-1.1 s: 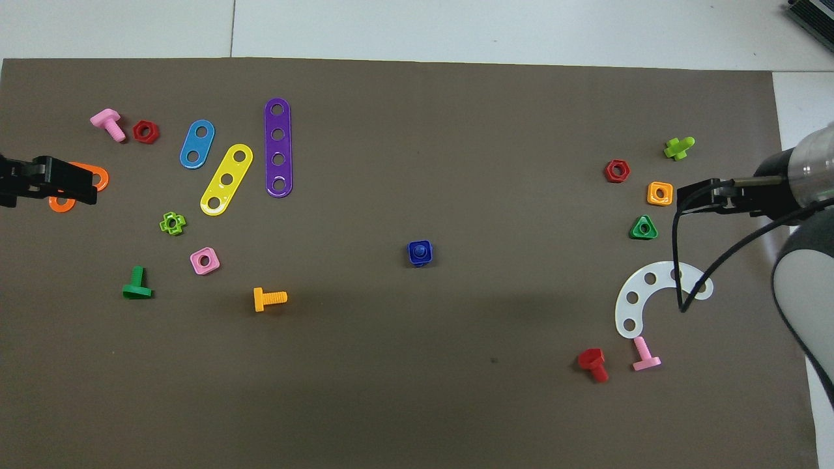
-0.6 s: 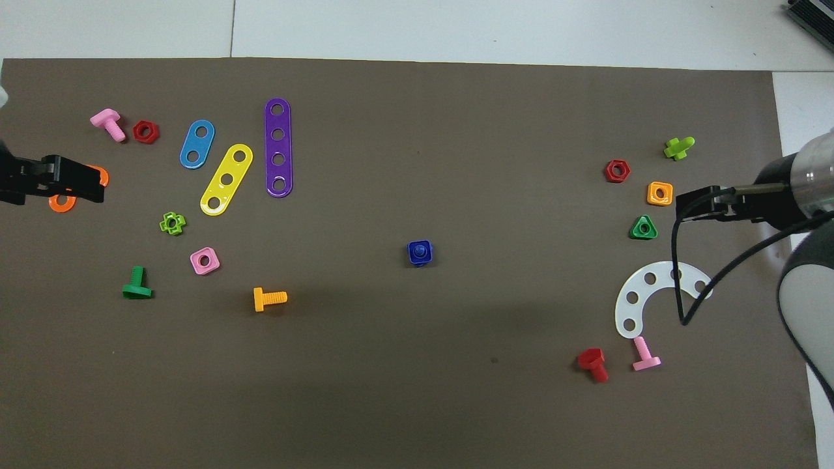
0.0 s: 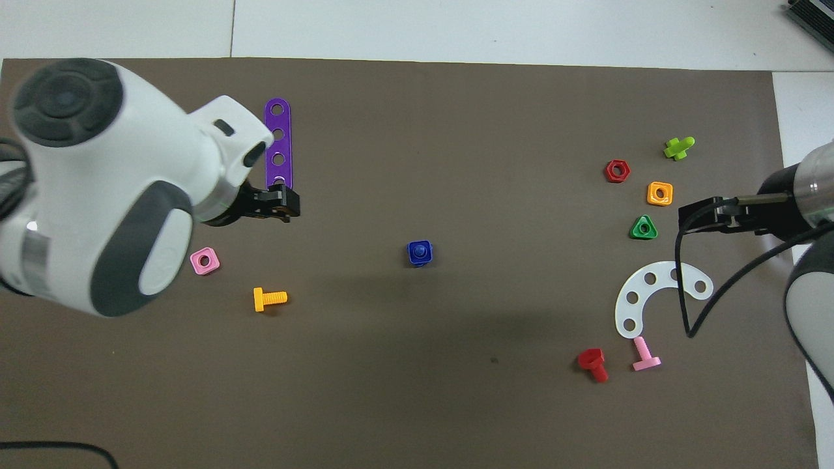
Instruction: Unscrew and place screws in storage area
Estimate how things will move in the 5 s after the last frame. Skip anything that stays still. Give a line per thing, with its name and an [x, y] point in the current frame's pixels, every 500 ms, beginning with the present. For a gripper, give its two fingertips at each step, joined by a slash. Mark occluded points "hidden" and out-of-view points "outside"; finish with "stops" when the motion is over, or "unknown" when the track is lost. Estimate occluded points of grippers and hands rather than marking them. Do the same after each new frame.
blue square nut: [420, 251] [420, 251] hidden hidden hidden [309, 216] [275, 240] stops
robot's left gripper: [395, 223]/[346, 229] [433, 232]/[390, 237] [435, 247]/[405, 249] [429, 241]/[407, 243] [372, 198]/[348, 204] [290, 215]/[267, 216] [286, 231]/[250, 231] [230, 210]/[179, 216] [124, 265]/[61, 274] [68, 245]/outside [60, 206]/outside
robot's right gripper: [752, 228]/[682, 228] [747, 230]/[678, 230] [747, 231]/[678, 231] [748, 230]/[679, 230] [743, 228]/[674, 229] [677, 228]/[614, 230] [582, 228]/[527, 229] [487, 234]/[439, 232] [447, 237]/[405, 235] [440, 239]/[406, 238] [437, 241]/[410, 239]

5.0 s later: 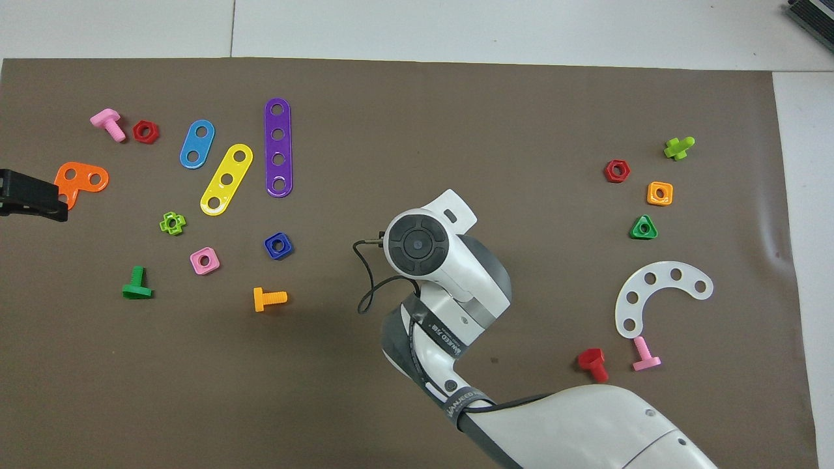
robot's left gripper: [60, 207]/outside [49, 201]/outside [25, 205]/outside [55, 206]/outside [68, 223]/outside stops
robot's right gripper: [438, 241]/[409, 239] [432, 241]/[423, 241] [513, 221]/[503, 222] [571, 214]/[562, 217] [589, 220]/[580, 223] [616, 206]/[573, 221] [667, 206]/[612, 217] [741, 191]/[672, 194] [751, 212]/[678, 207] stops

